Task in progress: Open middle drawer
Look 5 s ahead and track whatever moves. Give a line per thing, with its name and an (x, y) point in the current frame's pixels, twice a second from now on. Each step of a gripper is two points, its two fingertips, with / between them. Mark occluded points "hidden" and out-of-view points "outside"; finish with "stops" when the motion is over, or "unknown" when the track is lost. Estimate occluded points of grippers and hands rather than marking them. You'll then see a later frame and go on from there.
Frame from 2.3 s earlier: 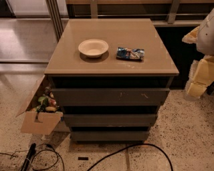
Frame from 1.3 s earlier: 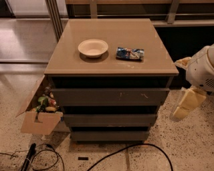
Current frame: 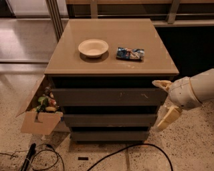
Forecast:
robot gripper: (153, 82)/(156, 130) (150, 92)/(150, 139) (146, 102)/(143, 148) (145, 110)/(142, 153) (143, 113)/(141, 153) (141, 113)/(139, 151) (138, 112)/(135, 149) (135, 110)/(131, 147) (133, 109)/(128, 144) (132, 107)/(127, 140) (132, 109)/(128, 140)

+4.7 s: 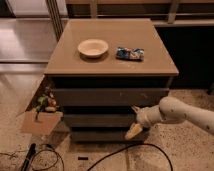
robot gripper: (132, 107)/(126, 138) (132, 110)/(128, 141) (132, 113)/(130, 144) (132, 111)/(130, 145) (132, 109)/(129, 143) (131, 108)/(127, 142) (131, 108)/(126, 141) (130, 109)/(125, 141) (128, 109)/(123, 140) (126, 108)/(120, 138) (126, 108)/(119, 135)

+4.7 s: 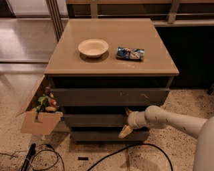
gray drawer: (110, 117) (110, 117) (110, 117) (110, 118) (110, 119) (110, 120) stops
robot gripper: (125, 108)/(119, 137) (126, 108)/(119, 134) (125, 110)/(120, 131) (124, 113)/(120, 128) (123, 116)/(121, 125) (123, 117)/(121, 126) (123, 118)/(121, 127) (124, 117)/(121, 130) (127, 112)/(121, 136) (128, 111)/(123, 140) (126, 119)/(123, 140)

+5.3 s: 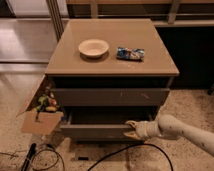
gray drawer: (110, 123) (110, 124) (110, 125) (110, 125) (110, 125) (111, 126) (111, 126) (111, 128) stops
robot gripper: (125, 123)/(124, 134) (126, 127)/(125, 135) (126, 128)/(125, 135) (126, 128)/(125, 135) (126, 129)/(125, 135) (127, 129)/(126, 136) (127, 130)/(127, 137) (128, 134)/(127, 141) (128, 136)/(128, 142) (129, 135)/(128, 145) (130, 132)/(129, 150)

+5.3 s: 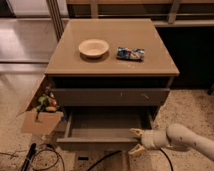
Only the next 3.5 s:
gray drawer: (111, 129) (111, 129) (111, 129) (111, 129) (111, 131) (111, 133) stops
robot gripper: (130, 130)/(129, 153) (131, 127)/(131, 158) (132, 125)/(134, 162) (134, 134)/(134, 163) (136, 141)/(135, 158) (136, 147)/(137, 153) (137, 148)/(137, 158) (138, 145)/(138, 166)

